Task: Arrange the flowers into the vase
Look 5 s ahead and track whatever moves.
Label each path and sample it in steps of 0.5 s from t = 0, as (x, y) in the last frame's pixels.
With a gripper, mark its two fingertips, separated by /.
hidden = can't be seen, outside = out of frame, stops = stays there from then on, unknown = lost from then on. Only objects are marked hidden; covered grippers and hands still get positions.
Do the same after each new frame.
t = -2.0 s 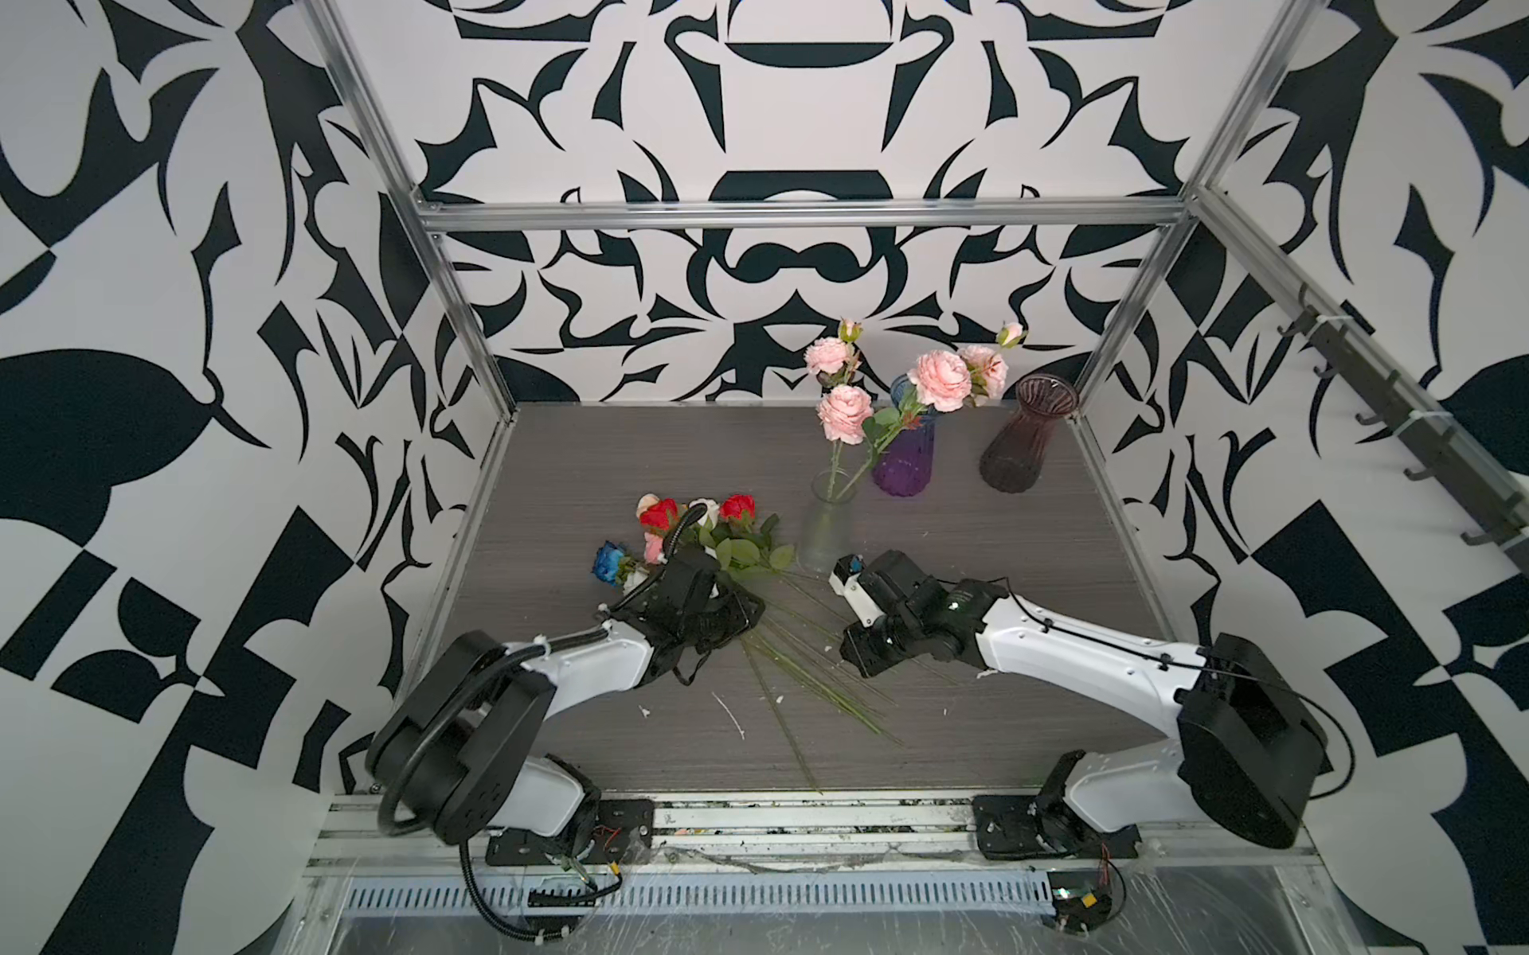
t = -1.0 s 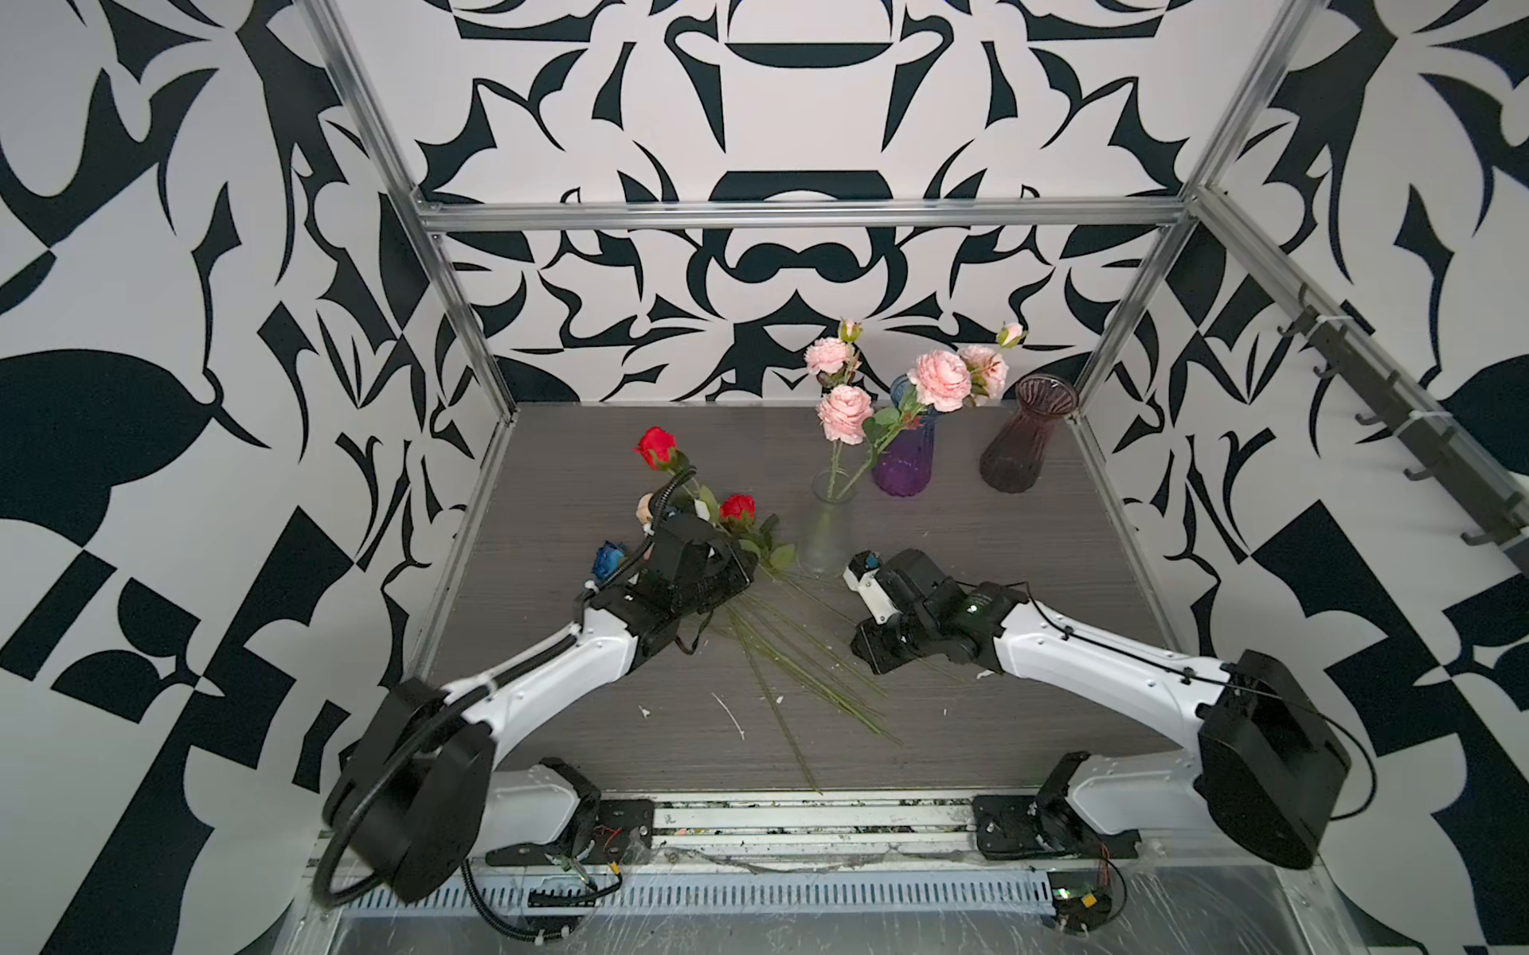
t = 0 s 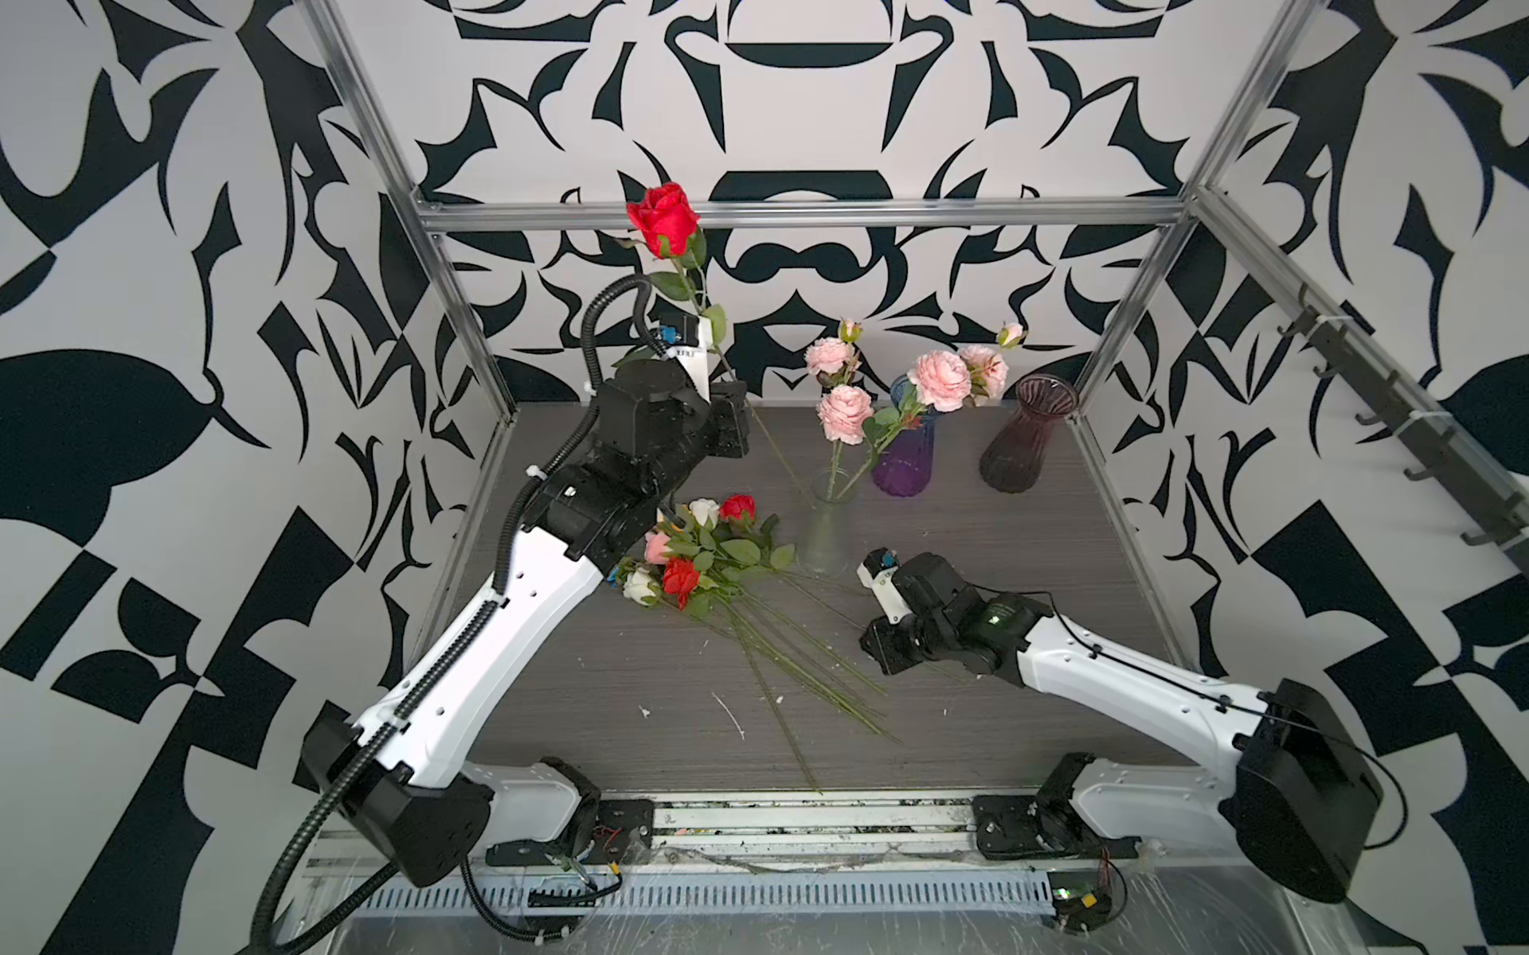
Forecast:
red rose: (712, 329) (717, 310) (736, 318) (762, 335) (780, 383) (787, 397) (791, 401) (791, 401) (791, 401) (784, 401) (777, 398)
robot's left gripper: (739, 386)/(740, 386) (752, 361)/(752, 361) (761, 368)/(761, 368) (779, 390)/(780, 390) (777, 401)/(808, 404) (760, 424)/(805, 430) (725, 513)/(766, 522) (707, 622)/(736, 621) (694, 640)/(720, 641) stops
robot's right gripper: (862, 644)/(870, 641) (863, 644)/(870, 642) (863, 644)/(870, 642) (863, 644)/(869, 642) (862, 644)/(869, 642) (863, 644)/(870, 641) (875, 605)/(891, 598) (827, 590)/(858, 566) (819, 519)/(855, 501) (808, 508)/(842, 489) (802, 504)/(834, 485)

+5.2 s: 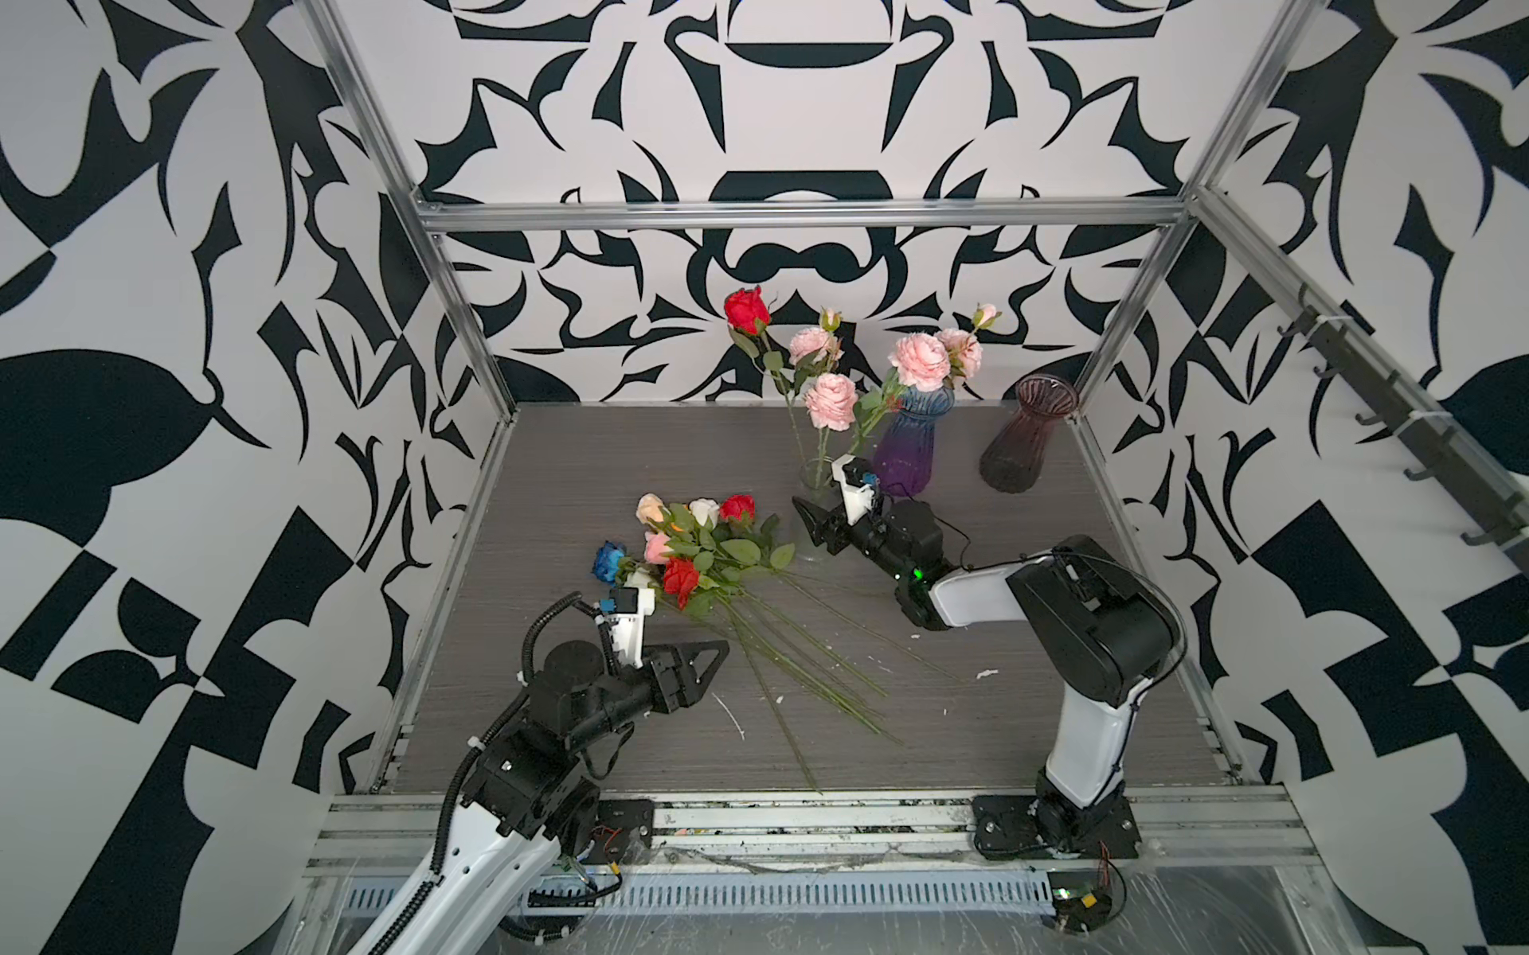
red rose: (774, 396) (742, 363) (704, 335) (673, 330) (642, 332) stops
clear glass vase with pink flowers: (812, 511) (784, 467) (753, 435) (727, 426) (701, 433) stops
robot's right gripper: (797, 499)/(828, 479) (766, 458)/(795, 437) (733, 427)/(758, 406) (705, 424)/(728, 402) (678, 429)/(700, 405) (675, 445)/(705, 414) (686, 462)/(716, 432) (742, 378)/(783, 338) (920, 364)/(957, 375) (921, 393)/(952, 407) (933, 404)/(940, 408)

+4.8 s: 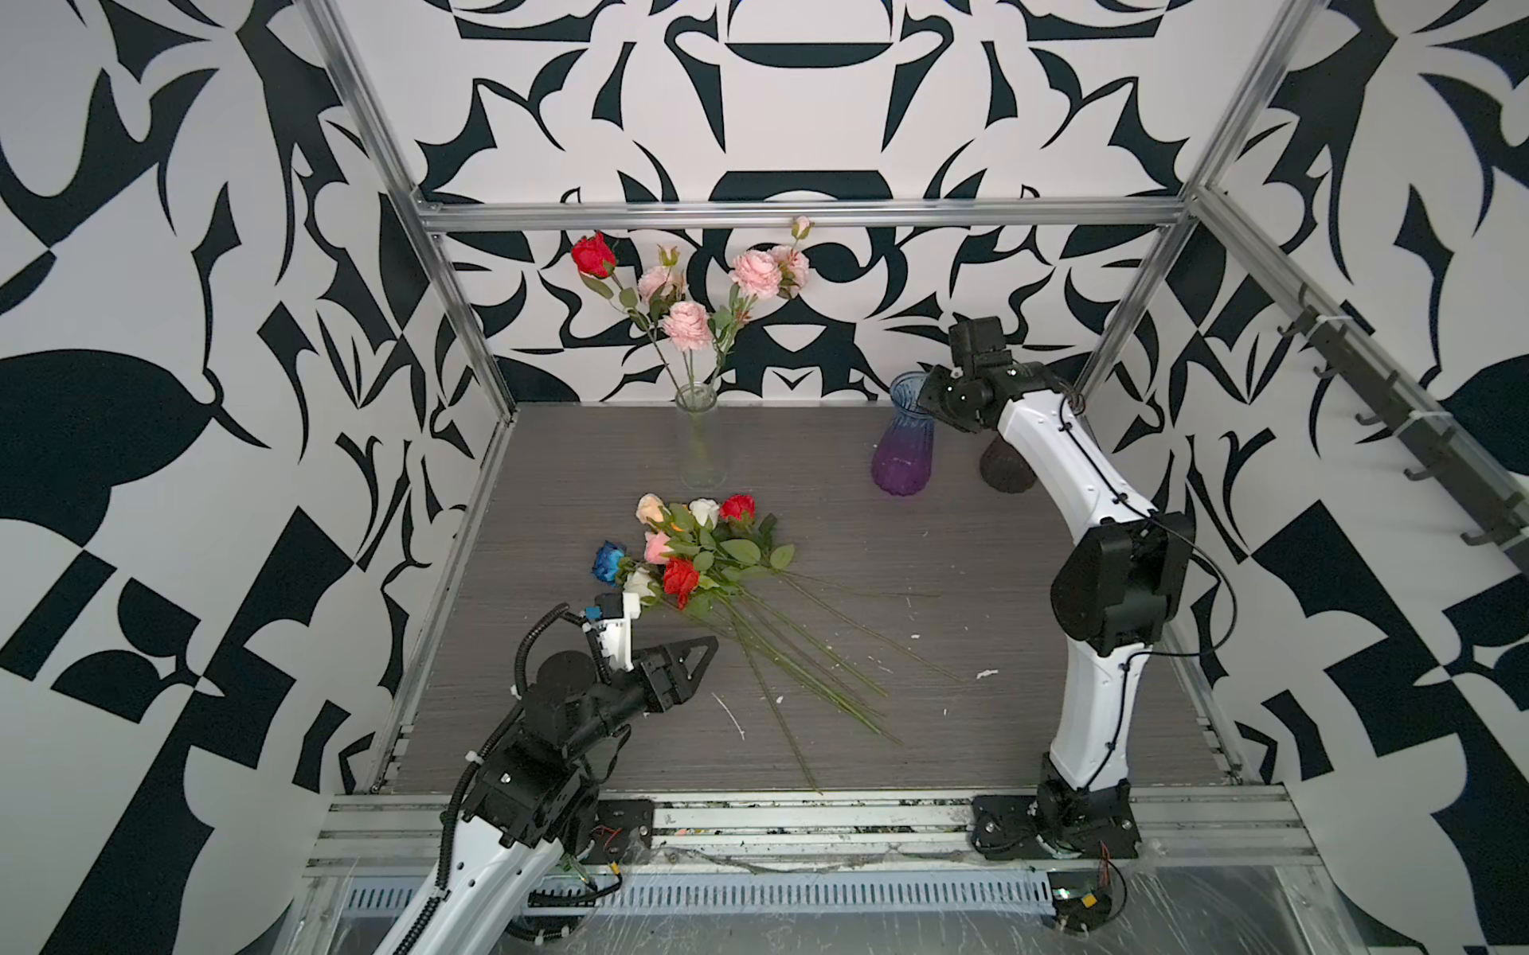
blue-purple glass vase: (908, 435) (901, 454) (884, 488) (867, 523) (859, 537) stops
robot's right gripper: (925, 398)/(946, 409) (934, 420)/(938, 423) (902, 494)/(907, 496) (894, 506)/(898, 508) (883, 499)/(896, 505) (906, 463)/(933, 471) (879, 668)/(898, 666) (777, 677)/(797, 669) (748, 633)/(758, 628) (760, 615)/(770, 610) (753, 621)/(763, 616)

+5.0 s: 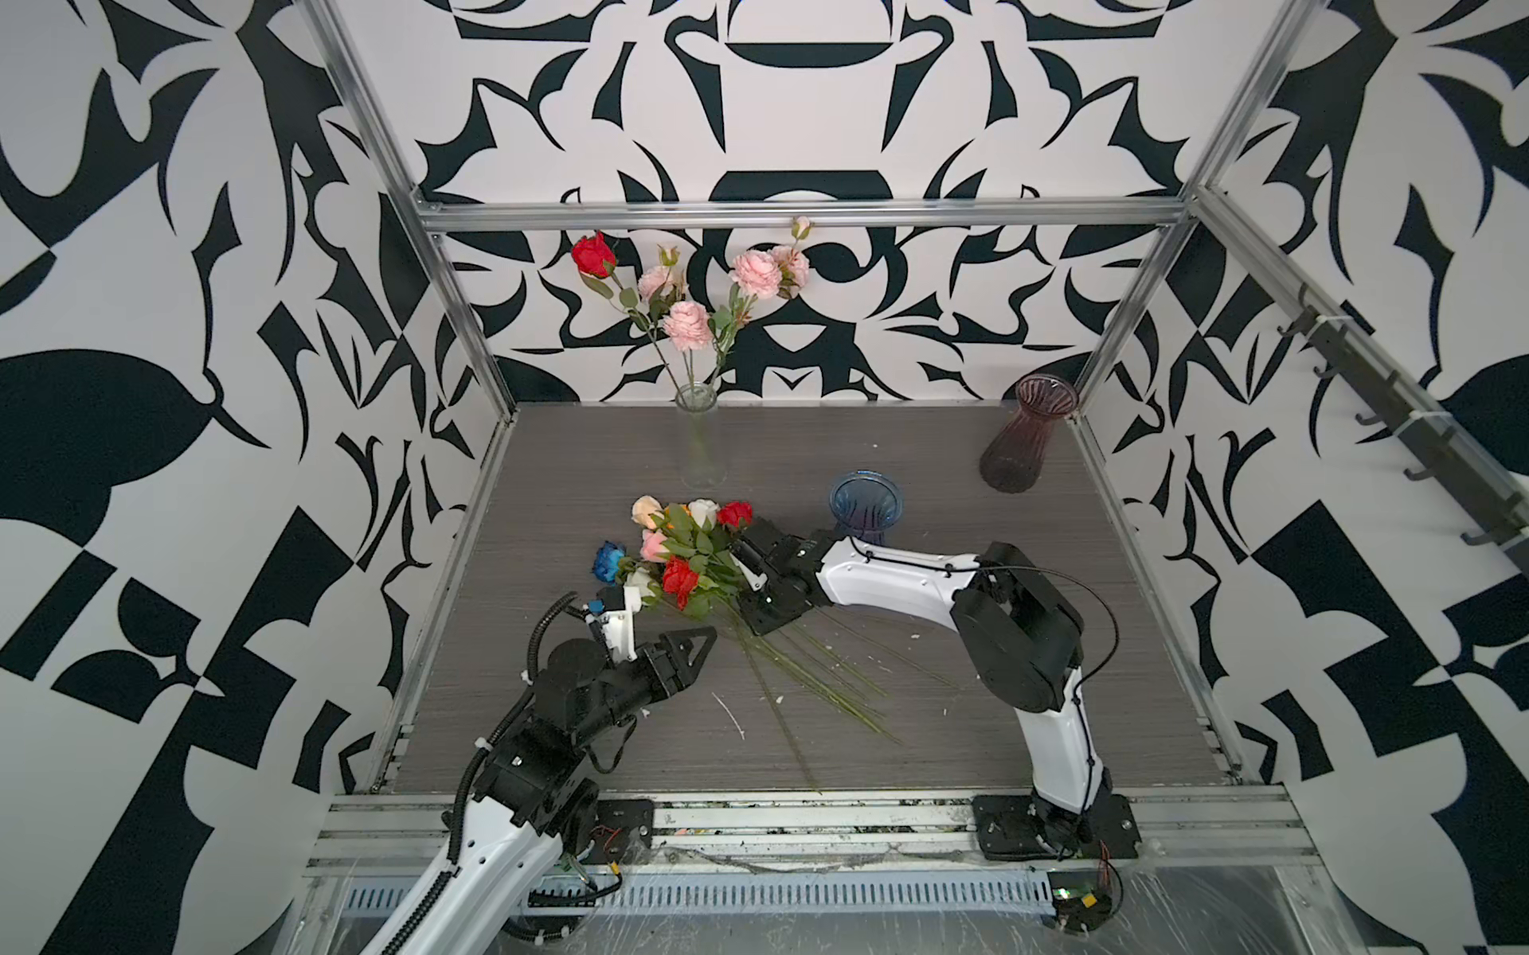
cream rose: (719, 583) (724, 566) (707, 509) (709, 420) (694, 415) (686, 332) (785, 311) (819, 353) (854, 396) (863, 413) (860, 413)
pink rose: (731, 606) (741, 590) (726, 537) (743, 480) (741, 482) (717, 540) stops
robot's right gripper: (753, 621)/(763, 616) (749, 600)/(749, 600) (740, 542)/(740, 542) (746, 476)/(746, 476) (728, 483)/(728, 483) (726, 419)/(726, 419) (837, 367)/(837, 367) (849, 402)/(849, 402) (859, 442)/(897, 417) (777, 543)/(801, 506) (744, 589)/(763, 574)

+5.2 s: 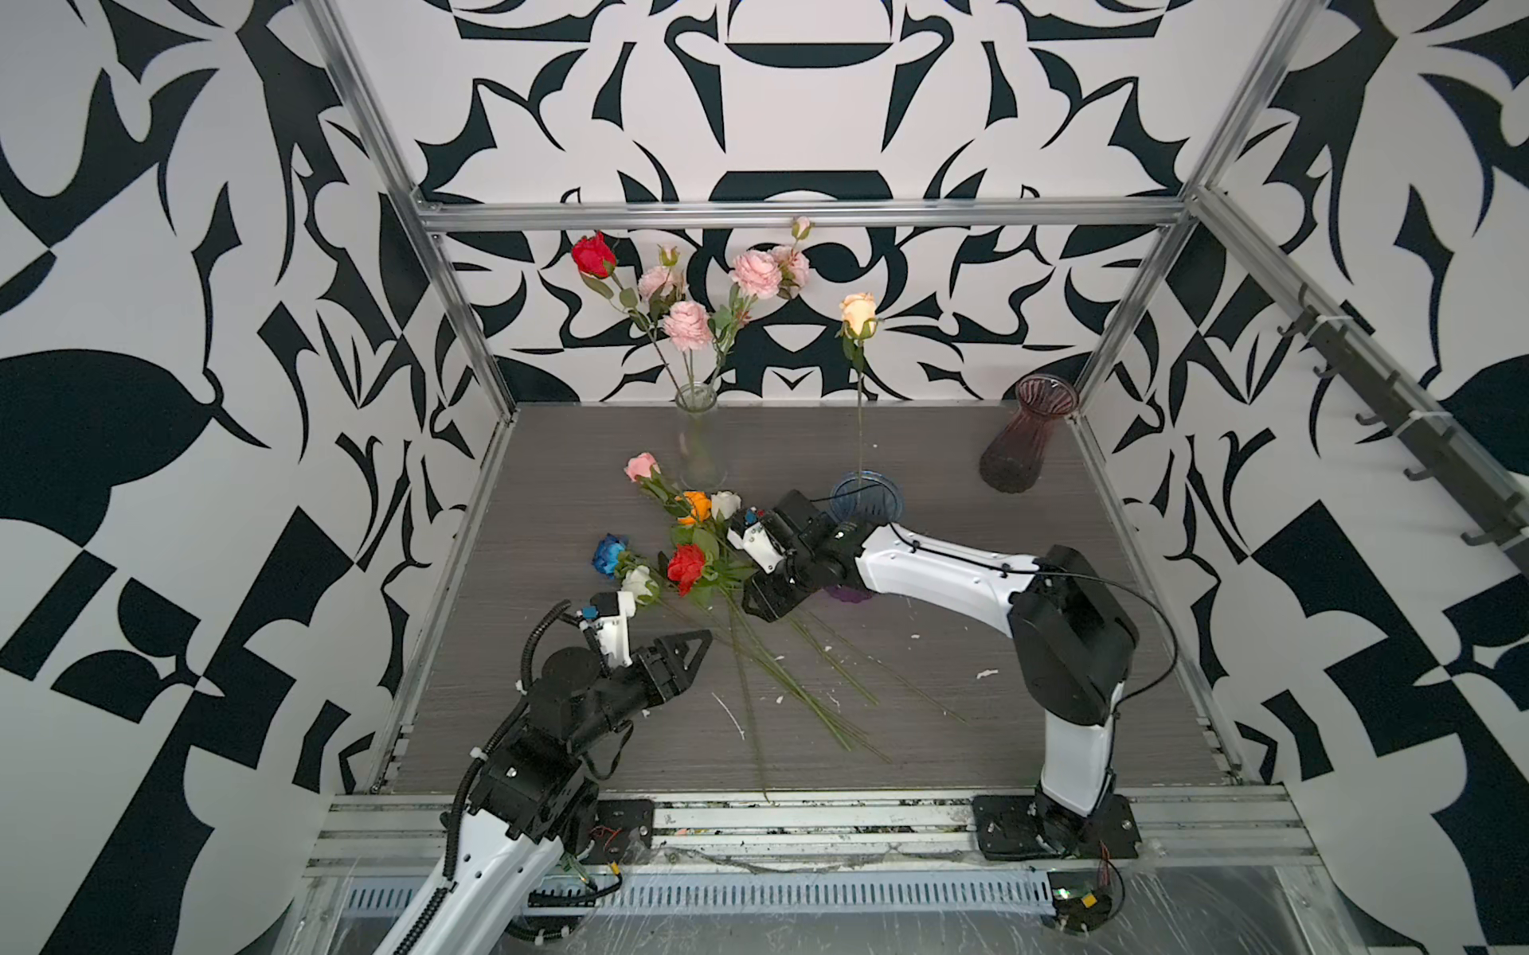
pink rose: (717, 540) (717, 540) (717, 540) (702, 520) (694, 452) (753, 319) (806, 314) (832, 364) (826, 416) stops
robot's right gripper: (746, 608)/(765, 594) (764, 609)/(783, 594) (775, 613)/(789, 602) (786, 606)/(786, 605) (779, 549)/(780, 548) (837, 487)/(838, 486) (861, 447)/(862, 446) (850, 472)/(893, 453) (859, 472)/(898, 451) (770, 606)/(791, 577) (735, 627)/(756, 615)

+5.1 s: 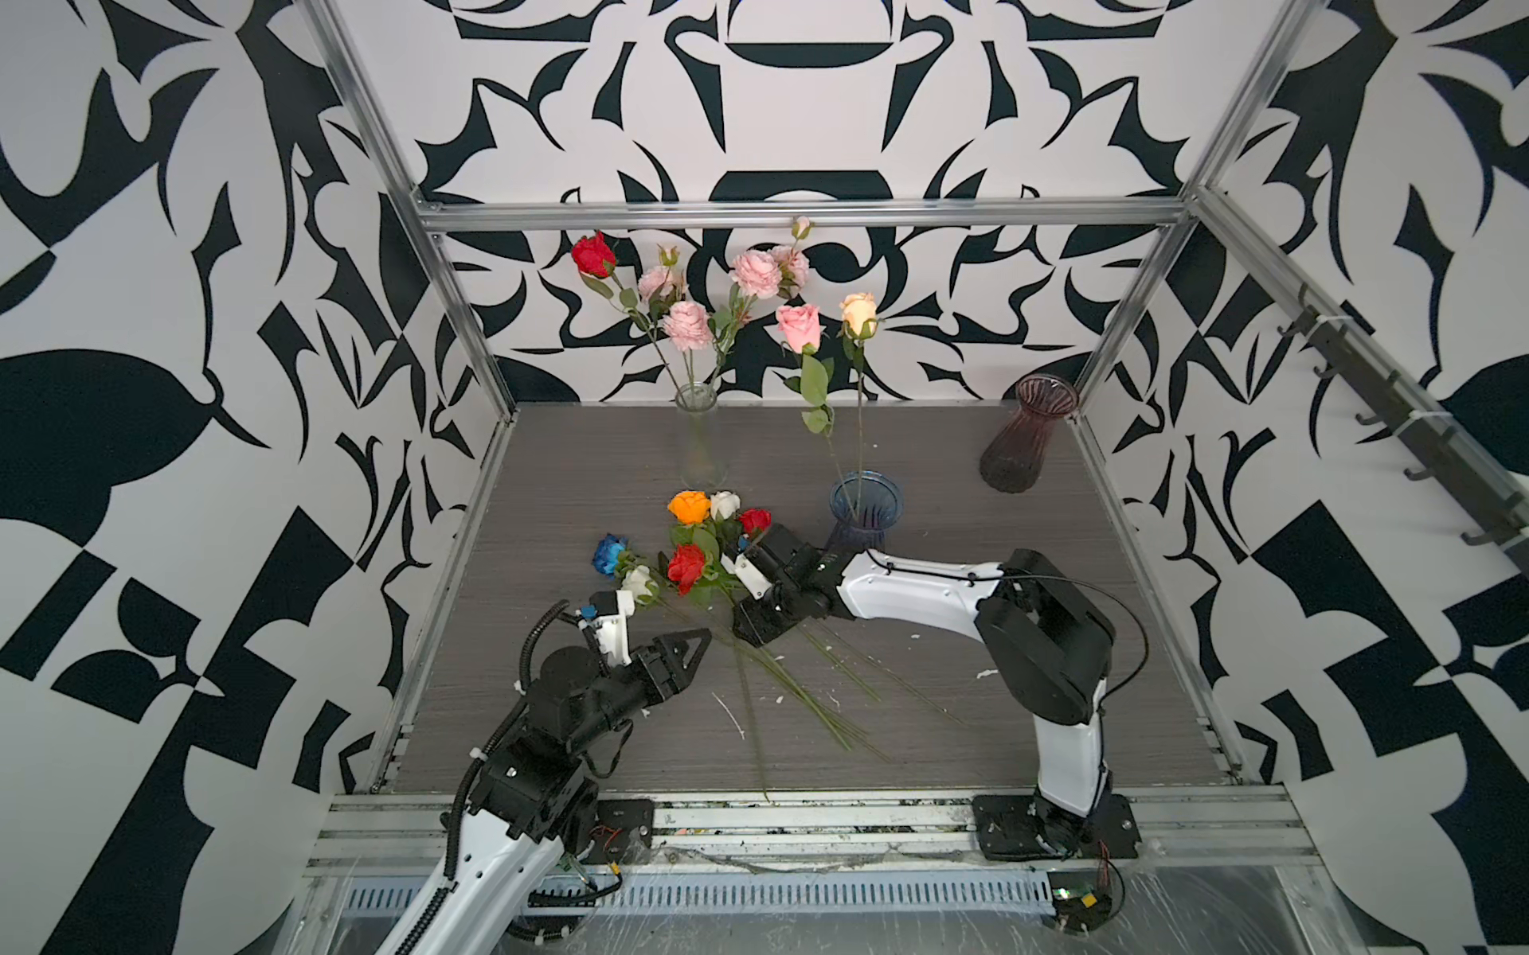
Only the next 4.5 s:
orange rose: (743, 599) (741, 599) (714, 547) (714, 473) (783, 338) (892, 276) (942, 307) (939, 364) (924, 406) (934, 411)
robot's right gripper: (738, 631)/(758, 619) (751, 628)/(753, 628) (731, 584)/(732, 584) (735, 542)/(736, 541) (794, 434)/(795, 433) (873, 381)/(874, 381) (899, 417)/(900, 417) (891, 430)/(906, 428) (881, 441)/(914, 435) (756, 565)/(784, 533)

